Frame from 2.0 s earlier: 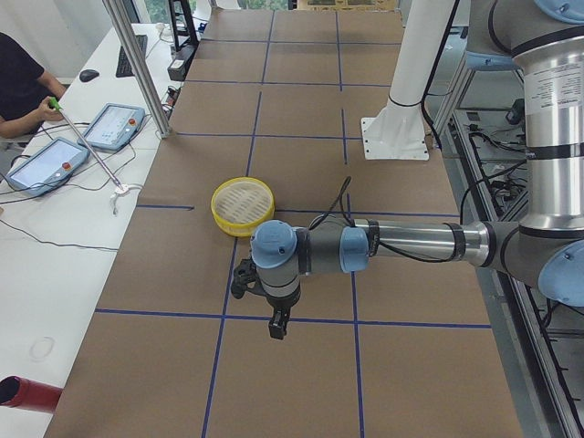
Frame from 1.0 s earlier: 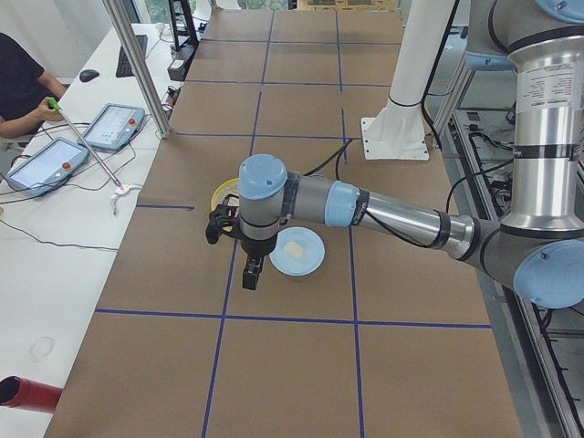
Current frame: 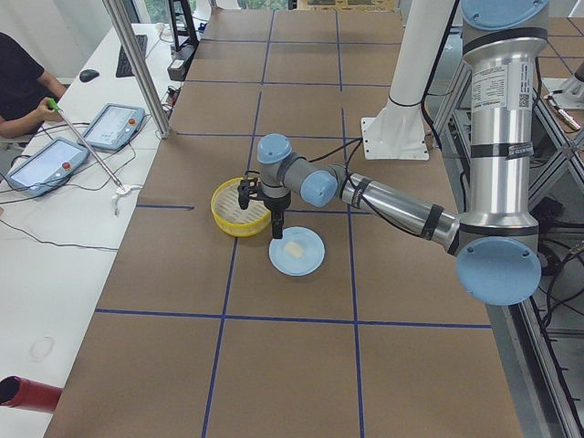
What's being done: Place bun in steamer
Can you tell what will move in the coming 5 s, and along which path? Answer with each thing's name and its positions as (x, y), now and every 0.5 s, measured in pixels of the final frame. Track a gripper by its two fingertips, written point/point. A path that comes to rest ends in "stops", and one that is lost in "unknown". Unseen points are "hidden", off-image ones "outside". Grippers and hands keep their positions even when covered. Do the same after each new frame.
pale bun: (293, 249) (293, 249) (293, 249) (293, 249) (293, 249) (293, 249) (292, 243) (290, 236) (287, 226) (263, 196) (243, 182)
robot's left gripper: (278, 239)/(279, 216) (284, 253)/(285, 231) (289, 259)/(290, 238) (293, 260)/(295, 239) (294, 262)/(297, 241) (295, 261)/(297, 244) (296, 254)/(296, 251) (296, 247)/(297, 244) (289, 231)/(289, 228) (264, 198)/(265, 195) (245, 185)/(246, 182)

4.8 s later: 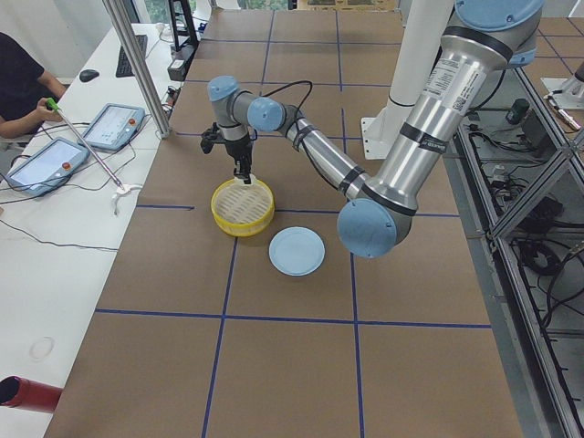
pale bun: (245, 180) (239, 186) (240, 196) (242, 202) stops
robot's left gripper: (250, 186)/(250, 183) (242, 190)/(243, 187) (244, 200)/(245, 198) (244, 207)/(246, 202) (242, 210)/(247, 198) (229, 204)/(238, 186) (205, 219)/(219, 198) (221, 286)/(237, 258) (264, 338)/(272, 304) stops

